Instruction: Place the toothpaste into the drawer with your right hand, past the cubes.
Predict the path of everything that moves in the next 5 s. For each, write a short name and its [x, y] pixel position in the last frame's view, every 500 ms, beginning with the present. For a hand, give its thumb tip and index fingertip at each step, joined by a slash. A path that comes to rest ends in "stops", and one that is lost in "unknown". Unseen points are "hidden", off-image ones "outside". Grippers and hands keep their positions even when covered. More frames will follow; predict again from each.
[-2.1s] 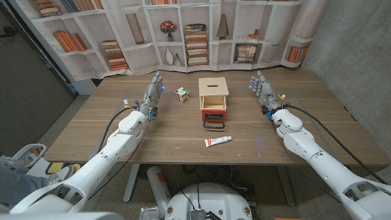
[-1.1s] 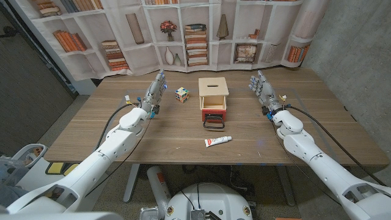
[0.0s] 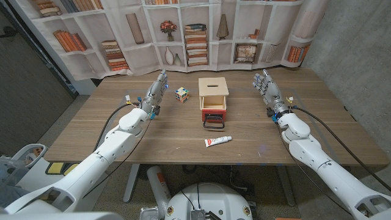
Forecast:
right robot hand: [265, 70]/[257, 75] [266, 71]/[257, 75] [267, 72]/[258, 75] [268, 73]/[258, 77] [269, 76]/[258, 78] [268, 77]/[258, 79] [268, 79]/[257, 80] [267, 81]/[257, 81] [266, 82]/[255, 82] [265, 84]/[254, 83] [263, 86]/[252, 85]

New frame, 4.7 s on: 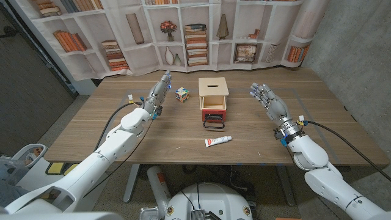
right robot hand: [265, 85]/[254, 84] [262, 87]/[252, 86] [259, 89]/[250, 88] [256, 92]/[248, 90] [254, 95]/[246, 91] [251, 97]/[245, 93] [249, 100]/[244, 94] [246, 103]/[242, 96] [244, 105]/[240, 98] [241, 109]/[238, 100] [238, 114]/[236, 102]

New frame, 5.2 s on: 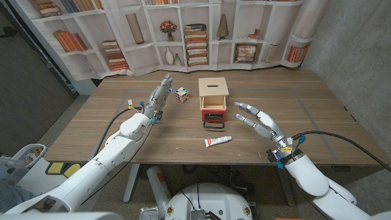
right robot hand: [236, 116]/[235, 103] [233, 119]/[233, 105] [229, 123]/[229, 107] [226, 127]/[226, 110] [223, 129]/[224, 110] [220, 131]/[223, 110] [219, 131]/[221, 110] [218, 132]/[220, 112] [218, 133]/[218, 113] [217, 135]/[216, 115] [217, 135]/[216, 116]

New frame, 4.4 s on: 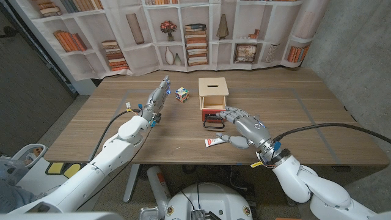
right robot hand: [217, 134]/[216, 114] [217, 135]/[216, 116] [216, 136]/[216, 117] [216, 137]/[216, 118] [216, 138]/[216, 121] [216, 140]/[215, 123] [215, 140]/[215, 124] [216, 141]/[215, 126] [217, 142]/[215, 128] [219, 143]/[217, 129] [220, 143]/[218, 130]

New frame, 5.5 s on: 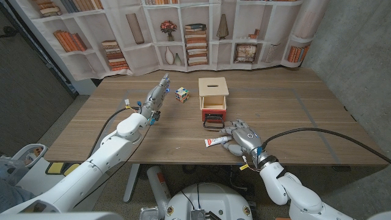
white and red toothpaste tube: [218, 141] [218, 141] [218, 141] [218, 140] [219, 140] [220, 139] [222, 138] [223, 135] [224, 133] [225, 131] [226, 128]
right robot hand: [222, 144]/[219, 131] [222, 144]/[221, 134] [223, 144]/[222, 136] [224, 144]/[223, 137] [224, 143]/[224, 137] [226, 142]/[226, 136] [228, 141]/[228, 135] [229, 139]/[229, 133] [230, 137]/[230, 131] [231, 134]/[231, 128] [232, 131]/[232, 126]

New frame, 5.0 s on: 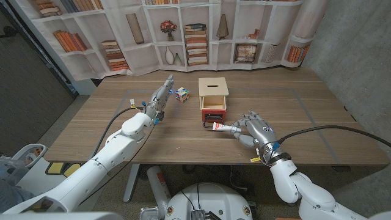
white and red toothpaste tube: [226, 128] [227, 125] [227, 122] [226, 119] [226, 116] [225, 114] [224, 109] [223, 106] [222, 102] [222, 100] [222, 98]
left robot hand: [171, 75]/[173, 81] [171, 75]/[172, 81] [170, 75]/[171, 81] [169, 75]/[170, 81] [169, 75]/[170, 81] [168, 75]/[169, 81] [167, 76]/[168, 82] [165, 75]/[166, 81] [164, 75]/[165, 81] stops
right robot hand: [232, 131]/[232, 126] [233, 128]/[233, 123] [233, 125]/[232, 120] [232, 122]/[232, 117] [232, 119]/[232, 115] [232, 116]/[231, 112] [230, 112]/[230, 108] [229, 109]/[229, 104] [229, 105]/[228, 100] [228, 101]/[227, 97] [228, 99]/[227, 95]

